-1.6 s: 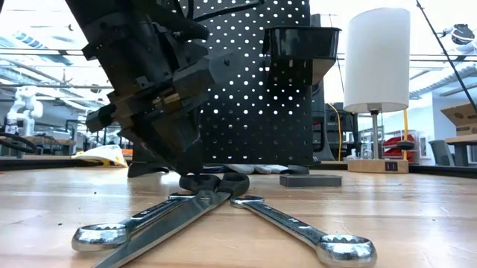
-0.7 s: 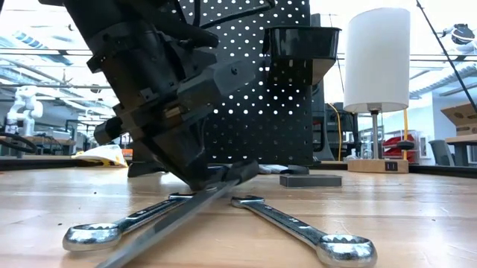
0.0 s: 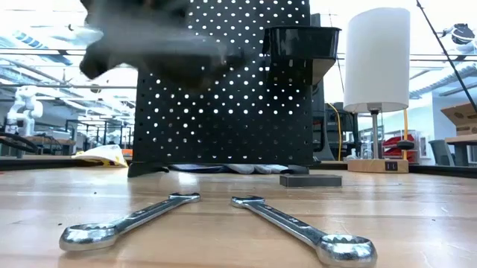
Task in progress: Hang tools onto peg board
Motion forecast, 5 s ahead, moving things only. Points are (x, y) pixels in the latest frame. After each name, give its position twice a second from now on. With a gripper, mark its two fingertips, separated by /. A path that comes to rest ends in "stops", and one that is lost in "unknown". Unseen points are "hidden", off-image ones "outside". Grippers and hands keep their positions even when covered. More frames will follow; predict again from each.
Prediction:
robot's left gripper: (206, 89)/(208, 87) outside outside outside outside outside outside outside outside stops

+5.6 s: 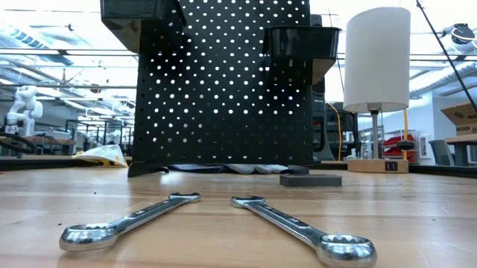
robot's right gripper: outside outside outside outside outside outside outside outside outside (352, 147)/(332, 164) (366, 182)/(338, 187)

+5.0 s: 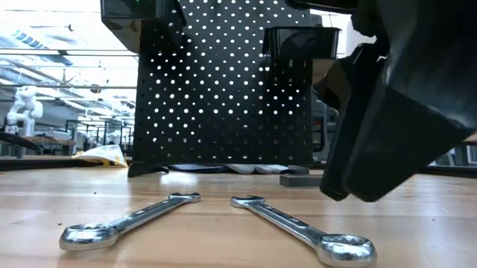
silver combination wrench: (129, 221) (129, 221) (129, 221) (124, 220) (110, 216) stops
robot's left gripper: outside outside (62, 187)/(59, 188) (85, 227)/(83, 229) (100, 239)/(98, 240) (79, 214)/(77, 215) (96, 115)/(95, 116) (103, 119)/(102, 119) (97, 52)/(96, 51) (100, 140)/(99, 140) (106, 159)/(92, 159)
robot's right gripper: (366, 182)/(338, 187) (298, 133)/(276, 139) (207, 92)/(209, 100) (194, 164)/(197, 159) (172, 141)/(179, 142) (176, 147)/(180, 149) (141, 101)/(141, 101) (138, 104)/(138, 104) (124, 87)/(124, 87) (115, 148)/(115, 148) (131, 189)/(131, 189)

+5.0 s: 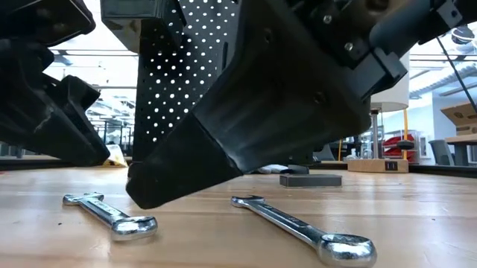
silver combination wrench: (110, 216) (110, 216) (110, 216) (110, 216) (110, 216) (110, 216) (110, 216) (110, 216) (110, 216) (110, 213) (92, 212)
robot's right gripper: (131, 189)/(131, 189) (130, 185)/(130, 185) (132, 184)/(132, 184) (114, 172)/(114, 172) (128, 188)/(128, 188) (35, 78)/(35, 78) outside (76, 192)/(76, 192) (123, 191)/(123, 191) (139, 205)/(139, 205) (153, 219)/(153, 219)

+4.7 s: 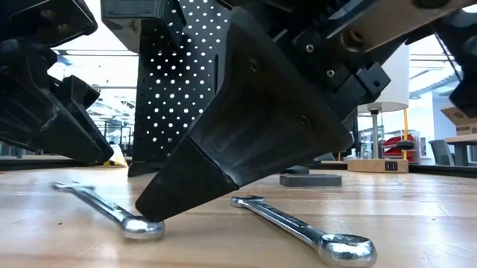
silver combination wrench: (110, 211) (81, 212) (81, 212) (80, 213) (79, 213) (78, 213) (78, 213) (79, 211) (89, 199) (93, 195) (136, 162)
robot's left gripper: (110, 157)/(97, 157) (103, 115)/(87, 106) (34, 121)/outside (26, 164)/outside (15, 214)/outside (17, 213)/outside (13, 217)/outside (20, 215)/outside (17, 214)/(11, 215) (27, 209)/(21, 210) (50, 181)/(47, 181)
robot's right gripper: (147, 212)/(147, 212) (155, 221)/(155, 221) (156, 224)/(156, 224) (156, 226)/(156, 225) (153, 224)/(153, 224) (149, 223)/(149, 223) (148, 221)/(148, 221) (147, 219)/(147, 219) (137, 210)/(137, 210) (128, 205)/(128, 205) (95, 141)/(120, 143)

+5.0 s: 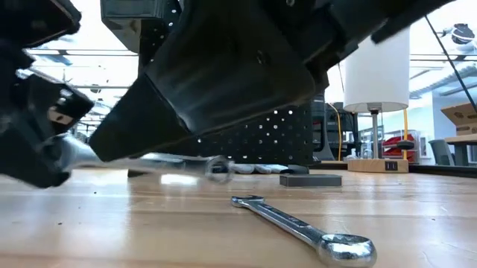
silver combination wrench: (136, 162) (122, 159) hidden hidden hidden hidden hidden hidden hidden hidden hidden
robot's left gripper: (50, 181)/(47, 181) (30, 171)/(27, 171) (10, 79)/(6, 78) outside outside outside outside outside outside outside outside
robot's right gripper: (95, 141)/(120, 143) outside outside outside outside outside outside outside outside outside outside

